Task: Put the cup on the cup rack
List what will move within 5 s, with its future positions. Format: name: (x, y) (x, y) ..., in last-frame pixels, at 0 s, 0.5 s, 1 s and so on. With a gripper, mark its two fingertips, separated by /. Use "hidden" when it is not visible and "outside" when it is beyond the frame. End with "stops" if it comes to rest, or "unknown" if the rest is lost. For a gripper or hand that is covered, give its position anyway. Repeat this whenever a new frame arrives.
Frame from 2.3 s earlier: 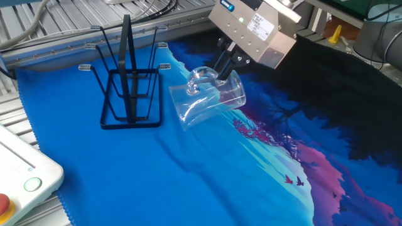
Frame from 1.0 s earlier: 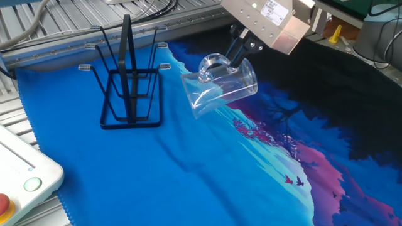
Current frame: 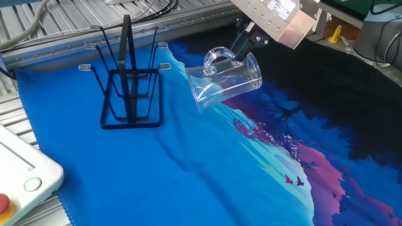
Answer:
clear plastic cup with handle: (224, 80) (229, 82) (259, 89) (316, 86) (331, 95) (334, 97) stops
gripper: (229, 55)/(237, 62) (231, 55)/(238, 62) (233, 56)/(239, 62) (237, 58)/(242, 63) (243, 63)/(247, 67) (246, 71)/(251, 74) (256, 77)/(260, 80) (265, 78)/(270, 80) (285, 80)/(291, 82) (311, 82)/(318, 83) (336, 87)/(342, 89)

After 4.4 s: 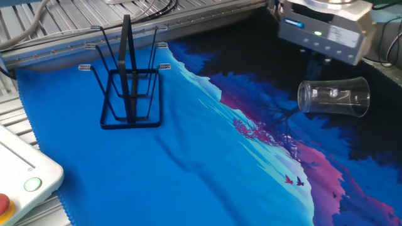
clear plastic cup with handle: (334, 97) (334, 97) (334, 97) (334, 97) (335, 97) (344, 95) (344, 95) (344, 95) (344, 95) (342, 95) (332, 92)
gripper: (307, 80)/(313, 82) (331, 86)/(338, 88) (348, 89)/(354, 90) (357, 84)/(363, 85) (365, 85)/(371, 87) (371, 89)/(377, 90) (380, 86)/(386, 87) (389, 83)/(395, 84) (390, 85)/(396, 86) (376, 92)/(382, 94) (363, 92)/(369, 94)

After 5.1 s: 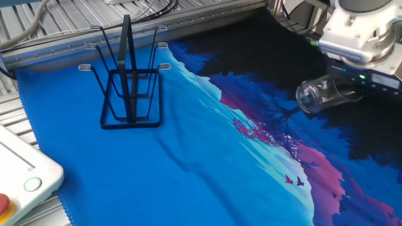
clear plastic cup with handle: (330, 91) (329, 90) (328, 88) (324, 86) (321, 84) (318, 82) (318, 82) (318, 82) (318, 82) (317, 81) (313, 80)
gripper: (360, 92)/(366, 94) (350, 84)/(356, 86) (342, 81)/(348, 83) (333, 81)/(339, 83) (324, 81)/(330, 83) (318, 79)/(323, 82) (324, 75)/(329, 78) (347, 77)/(352, 80) (356, 78)/(362, 80) (350, 78)/(356, 81) (344, 76)/(349, 79)

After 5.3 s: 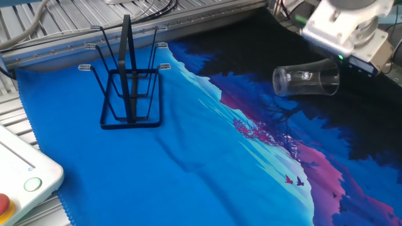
clear plastic cup with handle: (307, 78) (305, 78) (305, 78) (302, 78) (285, 77) (261, 76) (239, 75) (229, 75) (224, 75) stops
gripper: (339, 73)/(345, 76) (335, 67)/(340, 70) (336, 71)/(341, 74) (333, 73)/(338, 77) (316, 73)/(321, 77) (292, 73)/(297, 77) (276, 73)/(281, 76) (279, 73)/(284, 76) (277, 66)/(282, 68) (262, 54)/(267, 57) (240, 57)/(245, 60)

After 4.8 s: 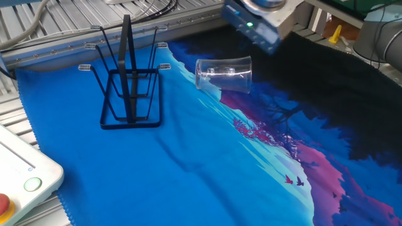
gripper: (247, 53)/(252, 56) (231, 63)/(236, 66) (241, 65)/(246, 68) (254, 68)/(259, 70) (255, 62)/(260, 64) (252, 56)/(257, 59) (246, 55)/(251, 57) (248, 56)/(253, 58) (249, 57)/(254, 60) (253, 59)/(258, 62) (259, 62)/(264, 64)

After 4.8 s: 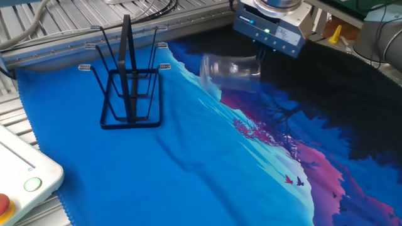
clear plastic cup with handle: (231, 73) (233, 77) (233, 77) (233, 77) (234, 76) (239, 78) (240, 78) stops
gripper: (256, 61)/(261, 63) (264, 63)/(269, 65) (261, 63)/(266, 65) (254, 63)/(259, 65) (256, 63)/(261, 65) (259, 65)/(264, 67) (256, 58)/(261, 60) (253, 58)/(258, 60) (254, 56)/(259, 58) (254, 53)/(259, 55) (254, 52)/(259, 54)

